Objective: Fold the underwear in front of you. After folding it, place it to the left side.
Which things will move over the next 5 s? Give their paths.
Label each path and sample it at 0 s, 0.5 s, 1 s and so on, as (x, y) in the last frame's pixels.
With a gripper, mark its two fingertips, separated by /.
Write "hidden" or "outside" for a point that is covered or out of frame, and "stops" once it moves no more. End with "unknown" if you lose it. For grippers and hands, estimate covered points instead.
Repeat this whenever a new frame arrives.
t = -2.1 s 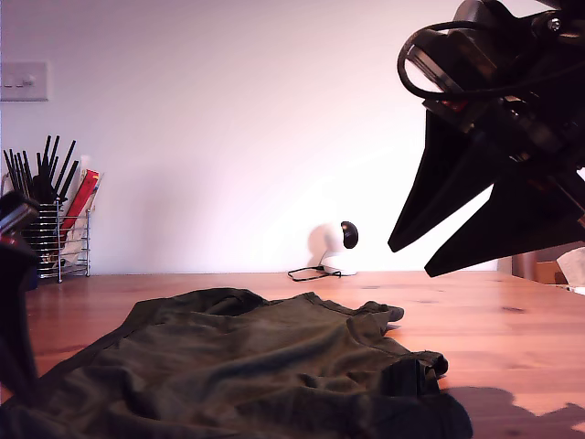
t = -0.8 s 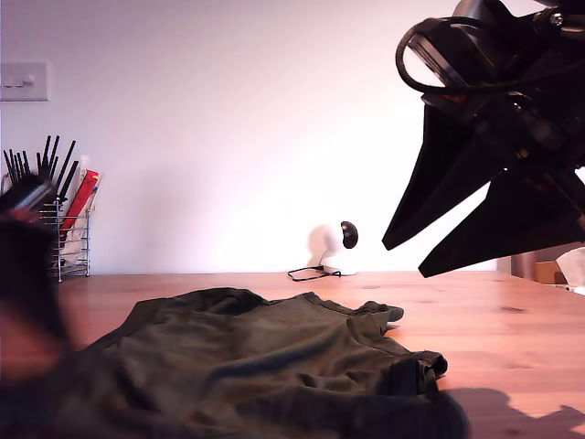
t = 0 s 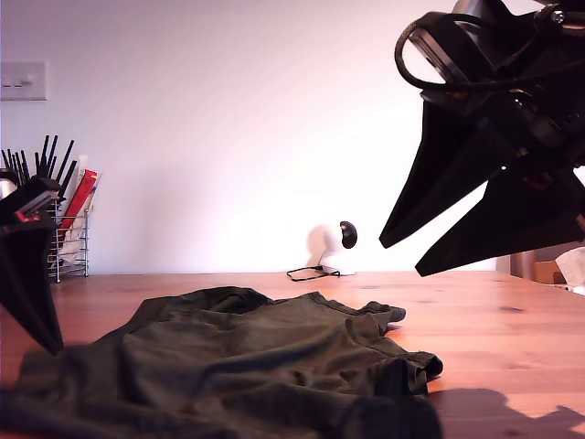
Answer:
robot's left gripper: outside/(57, 349) outside/(29, 368) outside/(26, 370) outside/(30, 371) outside/(32, 386) (36, 386)/(38, 385) (56, 361)/(58, 359) (51, 364)/(53, 362) stops
robot's right gripper: (383, 241)/(414, 265) (381, 241)/(412, 265) (380, 240)/(411, 264) (379, 239)/(410, 263) (379, 238)/(409, 262) (394, 256)/(426, 280) (399, 383)/(458, 422) (400, 411)/outside (411, 413)/outside (430, 410)/outside (423, 407)/outside

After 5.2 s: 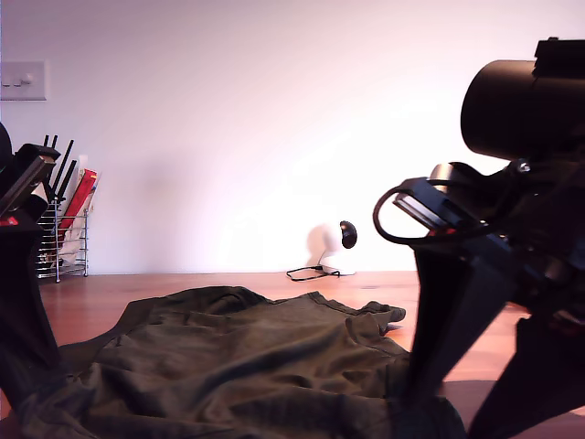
dark olive underwear: (239, 366) (237, 366) (237, 366) (235, 362) (232, 350) (233, 333) (238, 345) (245, 329) (251, 320) (250, 314) (234, 319)
robot's left gripper: (51, 363)/(53, 362) (51, 363)/(53, 362) (55, 362)/(56, 360) (38, 351)/(40, 350) (25, 284)/(27, 282) outside outside outside (11, 248)/(13, 246) (31, 239)/(33, 238) (58, 228)/(59, 227)
robot's right gripper: (410, 407)/outside (383, 406)/outside (414, 433)/(417, 435) (394, 364)/(397, 365) (441, 299)/(445, 300) (495, 268)/(498, 270) (566, 280)/(570, 282) (474, 203)/(476, 204) (428, 202)/(430, 203) (401, 195)/(403, 196) (375, 213)/(378, 214)

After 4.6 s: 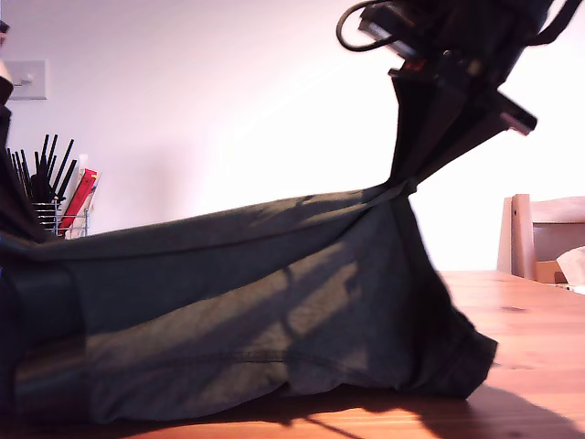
dark olive underwear: (250, 313) (231, 319) (218, 322) (204, 324) (190, 317) (178, 321) (166, 328) (153, 330) stops
robot's left gripper: (37, 239)/(38, 237) (59, 229)/(60, 228) (64, 226)/(65, 225) (74, 243)/(75, 242) (71, 240)/(72, 240) (81, 267)/(82, 267) (59, 274)/(65, 273) (45, 275)/(59, 276) (35, 263)/(47, 265) (95, 279)/(96, 279) (111, 323)/(111, 323)
robot's right gripper: (395, 189)/(397, 190) (372, 218)/(375, 219) (341, 231)/(343, 232) (318, 235)/(320, 236) (305, 235)/(307, 236) (297, 252)/(299, 253) (271, 269)/(275, 270) (262, 261)/(274, 262) (236, 225)/(247, 228) (228, 241)/(228, 241) (234, 285)/(235, 286)

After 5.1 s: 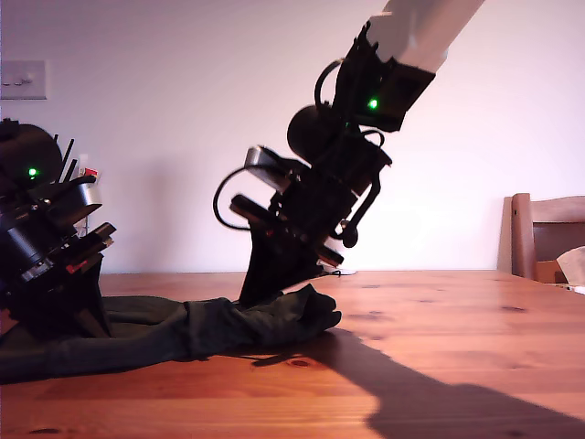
dark olive underwear: (155, 333) (169, 341) (183, 358) (192, 363) (199, 367) (199, 367) (201, 367) (203, 367) (210, 368) stops
robot's left gripper: (110, 344)/(110, 344) (121, 356)/(122, 356) (135, 383)/(136, 383) (123, 405)/(123, 405) (135, 366)/(135, 366) (206, 283)/(206, 283) (235, 336)/(236, 336) (261, 370)/(262, 370) (269, 373)/(270, 373) stops
robot's right gripper: (238, 299)/(239, 299) (265, 337)/(266, 337) (313, 354)/(314, 354) (377, 364)/(378, 364) (353, 352)/(354, 353) (309, 281)/(309, 281) (299, 262)/(310, 266) (312, 270)/(325, 274) (318, 289)/(334, 294) (335, 297)/(352, 302) (333, 315)/(341, 317)

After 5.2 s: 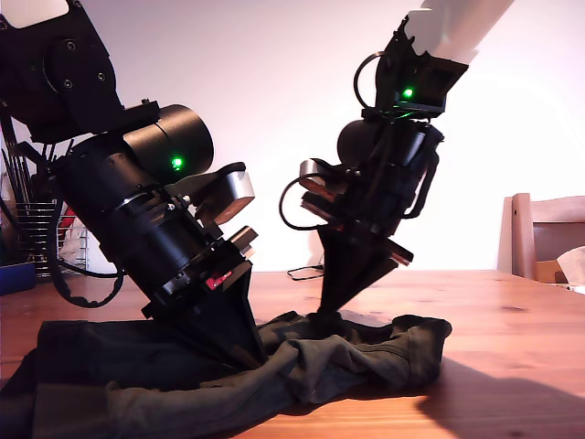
robot's left gripper: (268, 375)/(269, 375) (268, 378)/(268, 377) (269, 378)/(269, 378) (268, 378)/(269, 377) (263, 349)/(263, 348) (250, 309)/(250, 309) (223, 299)/(224, 299) (220, 287)/(221, 287) (230, 296)/(230, 296) (227, 336)/(228, 336) (216, 345)/(216, 345)
robot's right gripper: (325, 313)/(326, 313) (304, 298)/(305, 299) (306, 297)/(315, 299) (292, 309)/(303, 312) (302, 268)/(312, 272) (304, 265)/(310, 269) (278, 286)/(279, 287) (288, 292)/(289, 292) (254, 286)/(255, 286) (263, 328)/(264, 328) (294, 364)/(295, 364)

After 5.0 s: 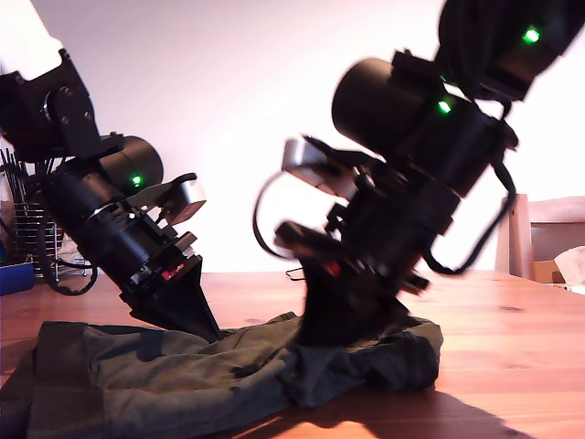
dark olive underwear: (204, 369) (195, 371) (187, 373) (176, 372) (171, 370) (178, 370) (184, 370) (176, 366) (165, 366) (155, 366) (157, 367)
robot's left gripper: (216, 345)/(216, 345) (192, 351)/(192, 351) (184, 353)/(184, 353) (166, 361)/(166, 361) (165, 367)/(165, 367) (184, 371)/(184, 371) (192, 346)/(192, 346) (182, 342)/(182, 342) (173, 341)/(174, 341) (141, 348)/(141, 348) (136, 355)/(136, 355)
robot's right gripper: (294, 364)/(295, 364) (331, 363)/(331, 363) (336, 371)/(336, 371) (349, 361)/(350, 360) (320, 329)/(321, 329) (269, 297)/(270, 297) (277, 293)/(278, 293) (280, 300)/(281, 300) (271, 365)/(271, 365) (280, 372)/(281, 372) (311, 353)/(311, 353)

